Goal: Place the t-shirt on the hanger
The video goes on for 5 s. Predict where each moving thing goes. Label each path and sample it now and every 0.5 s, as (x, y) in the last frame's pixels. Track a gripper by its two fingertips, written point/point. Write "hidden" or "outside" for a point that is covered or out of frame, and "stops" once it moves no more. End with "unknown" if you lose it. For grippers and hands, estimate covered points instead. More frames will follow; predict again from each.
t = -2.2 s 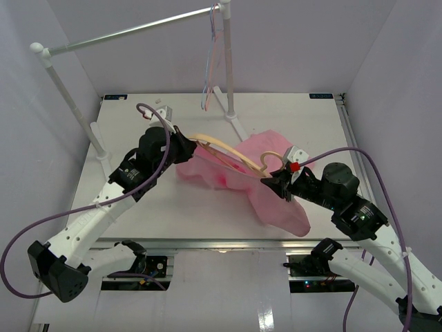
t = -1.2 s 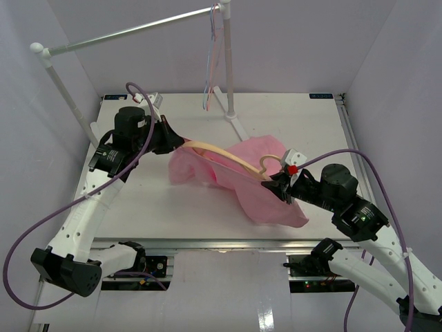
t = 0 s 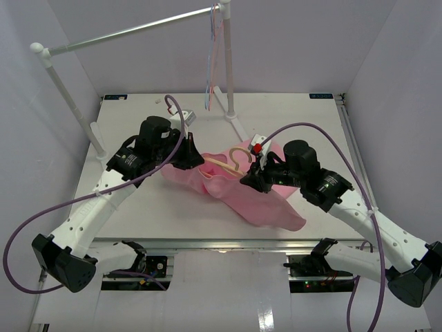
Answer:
pink t-shirt: (245, 184) (244, 186) (246, 188) (248, 189) (246, 195) (236, 210) (234, 205) (236, 206) (240, 206) (245, 203) (251, 200)
beige hanger: (231, 168) (224, 183) (231, 188) (235, 188) (235, 186) (234, 182) (231, 175) (230, 174) (230, 175) (234, 172) (237, 170)
robot's left gripper: (204, 161)/(204, 161) (210, 158)/(216, 161) (191, 159)/(200, 169) (203, 168)/(207, 183) (208, 187)/(208, 187) (208, 184)/(208, 186) (201, 179)/(202, 181) (201, 182)/(202, 184) (203, 185)/(203, 187) (203, 183)/(204, 186) (205, 159)/(209, 169)
robot's right gripper: (240, 180)/(242, 177) (232, 193)/(233, 190) (238, 198)/(239, 194) (241, 197)/(242, 193) (241, 194)/(242, 191) (244, 192)/(246, 188) (261, 185)/(270, 174) (249, 184)/(259, 163) (223, 175)/(234, 152) (217, 166)/(217, 165) (230, 173)/(230, 172)

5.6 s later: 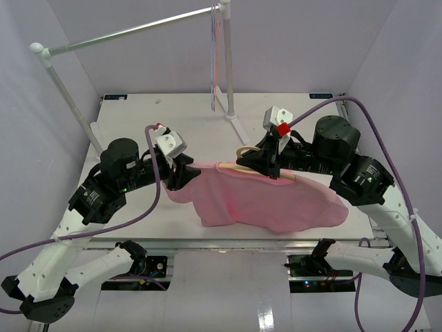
pink t-shirt: (257, 197) (245, 198) (231, 201) (228, 201) (224, 201) (221, 201) (220, 200) stops
beige hanger: (241, 167) (232, 171) (222, 176) (220, 175) (217, 174) (214, 173) (212, 171) (212, 169) (211, 169) (211, 171) (210, 173)
robot's left gripper: (194, 161)/(201, 171) (196, 155)/(201, 170) (217, 172)/(218, 183) (219, 183)/(219, 185) (210, 180)/(211, 182) (206, 178)/(207, 180) (205, 176)/(206, 178) (205, 175)/(205, 177) (205, 174)/(206, 176) (203, 175)/(204, 177) (203, 179)/(203, 181)
robot's right gripper: (236, 159)/(237, 158) (220, 166)/(220, 165) (216, 168)/(216, 168) (217, 173)/(217, 168) (250, 158)/(255, 152) (255, 161)/(260, 157) (252, 163)/(258, 159) (246, 164)/(253, 159) (250, 159)/(250, 158) (253, 154)/(253, 154) (239, 147)/(241, 145)

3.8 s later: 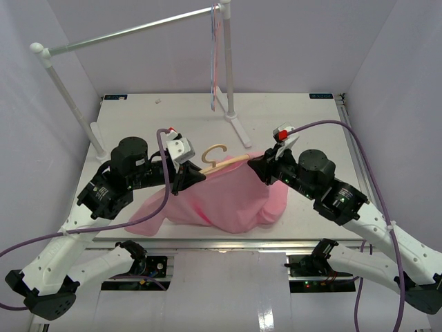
pink t-shirt: (219, 197) (218, 197) (218, 198) (217, 197) (215, 194) (215, 191) (215, 187) (215, 186) (213, 185) (196, 189) (171, 191)
beige hanger: (211, 168) (211, 170) (210, 172) (210, 172) (209, 169) (209, 166) (208, 162) (205, 160) (200, 158) (177, 158) (145, 155)
robot's left gripper: (205, 174)/(206, 176) (204, 174)/(205, 176) (203, 178)/(204, 180) (201, 176)/(202, 178) (200, 173)/(201, 175) (201, 173)/(202, 175) (200, 168)/(201, 170) (199, 167)/(200, 169) (195, 165)/(196, 167) (171, 173)/(173, 174) (147, 163)/(149, 164)
robot's right gripper: (249, 161)/(251, 159) (255, 156)/(255, 156) (245, 148)/(245, 148) (240, 157)/(248, 148) (248, 165)/(255, 152) (248, 167)/(253, 160) (254, 163)/(263, 155) (258, 158)/(258, 157) (256, 164)/(265, 157) (261, 167)/(277, 154) (263, 169)/(279, 157)

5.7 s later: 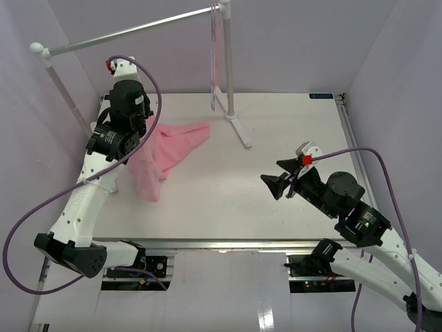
pink t-shirt: (153, 147) (147, 131) (142, 126) (142, 124) (143, 129) (143, 129) (142, 120) (144, 116) (142, 109) stops
beige hanger: (127, 97) (115, 75) (110, 66) (113, 66) (119, 74) (122, 78) (122, 66) (126, 60) (121, 54) (119, 50) (121, 55)
robot's left gripper: (134, 100)/(136, 99) (122, 86)/(124, 85) (117, 76)/(120, 75) (118, 79)/(120, 78) (127, 91)/(129, 90) (127, 89)/(129, 89) (122, 77)/(124, 77) (127, 75)/(129, 75) (120, 69)/(123, 69) (121, 63)/(124, 63) (120, 70)/(129, 69)
robot's right gripper: (261, 175)/(276, 162) (262, 176)/(277, 162) (262, 176)/(276, 163) (263, 176)/(278, 164) (265, 177)/(280, 164) (264, 180)/(278, 167) (265, 193)/(276, 179) (262, 208)/(272, 195) stops

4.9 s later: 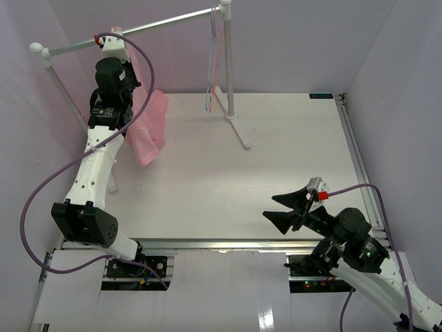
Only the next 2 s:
robot's left gripper: (123, 68)/(125, 67) (111, 79)/(138, 75) (126, 82)/(152, 82) (188, 156)/(206, 160) (193, 170)/(209, 175)
robot's right gripper: (263, 211)/(272, 197) (262, 210)/(272, 195) (262, 201)/(278, 187) (269, 183)/(290, 177) (276, 181)/(297, 176)

